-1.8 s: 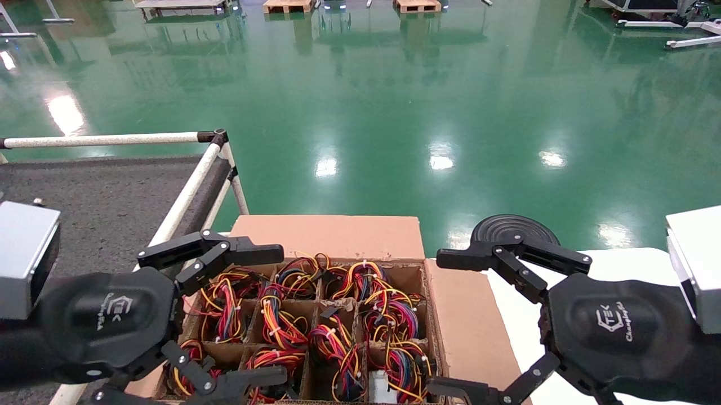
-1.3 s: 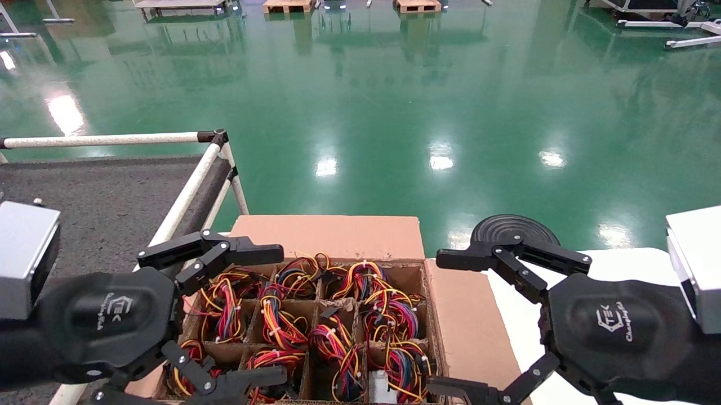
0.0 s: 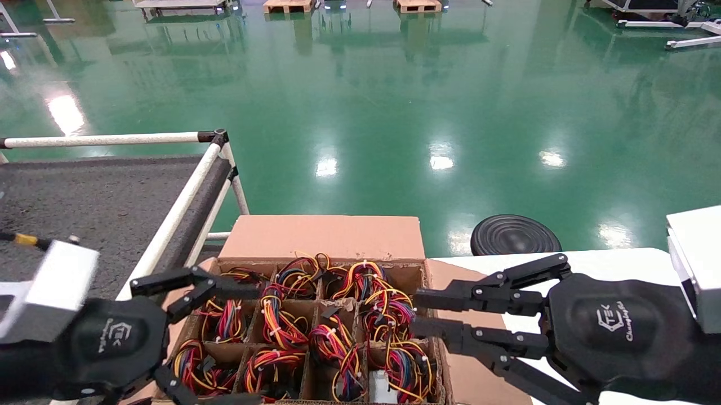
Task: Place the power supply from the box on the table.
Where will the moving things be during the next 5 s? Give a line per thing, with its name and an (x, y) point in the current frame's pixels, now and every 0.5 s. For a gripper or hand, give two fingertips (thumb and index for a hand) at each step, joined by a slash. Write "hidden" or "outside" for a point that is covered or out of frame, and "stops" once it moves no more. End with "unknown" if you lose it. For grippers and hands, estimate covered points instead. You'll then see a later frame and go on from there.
left gripper: (261, 291)/(260, 399) (248, 298)/(248, 396) (236, 304)/(236, 393) (227, 312)/(227, 392) (238, 324)/(229, 398) (248, 336)/(231, 404) (255, 345)/(232, 404) (254, 353)/(229, 404) (253, 355)/(226, 404) (255, 353)/(228, 404) (259, 363)/(255, 403)

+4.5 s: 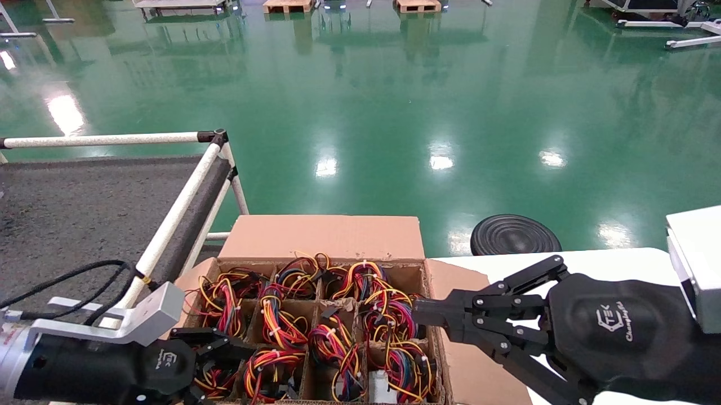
grey power supply with coloured cables: (274, 384) (274, 384) (274, 384) (274, 384) (276, 380) (270, 354) (266, 306) (243, 202) (187, 181) (110, 217) (33, 253)
left gripper: (255, 353)/(228, 404) (259, 363)/(255, 403) (265, 374)/(269, 399) (266, 379)/(270, 397) (272, 349)/(276, 367) (272, 278)/(275, 297) (270, 173)/(275, 196) (206, 50)/(210, 70) outside outside outside

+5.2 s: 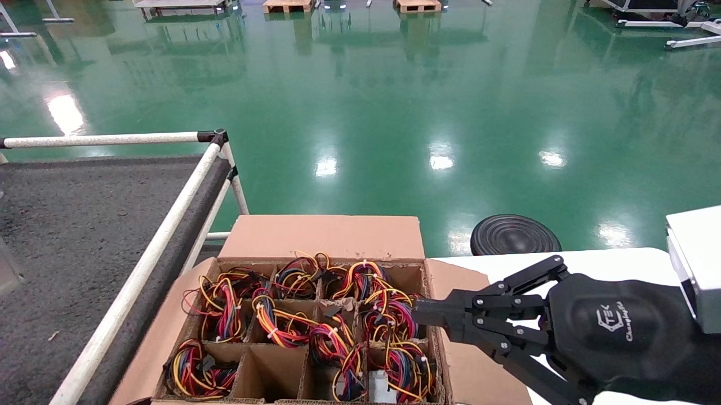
grey power supply with coloured cables: (2, 268) (16, 290) (16, 320) (23, 316) (35, 301) (46, 293) (51, 298) (51, 304) (50, 310) stops

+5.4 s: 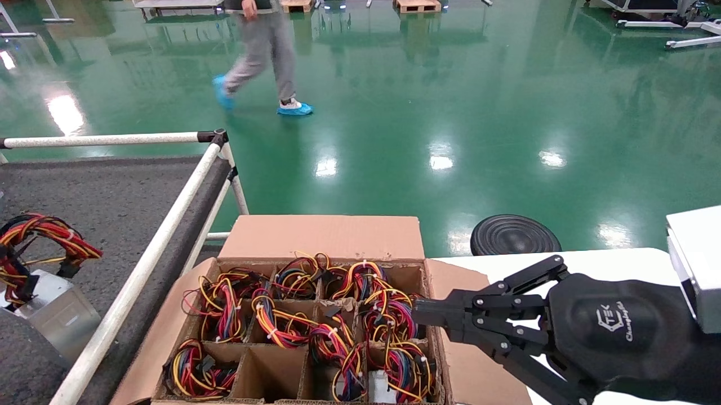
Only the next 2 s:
left gripper: outside (16, 168)/(37, 240) (22, 165)/(43, 239) (65, 171)/(81, 247) (90, 174)/(104, 252)
right gripper: (412, 307)/(411, 316) (412, 307)/(411, 316) (413, 303)/(411, 320) (420, 282)/(414, 347) (425, 270)/(416, 363)
passerby's hand: (257, 16)/(251, 20) (319, 28)/(313, 34) (522, 9)/(518, 15) outside outside

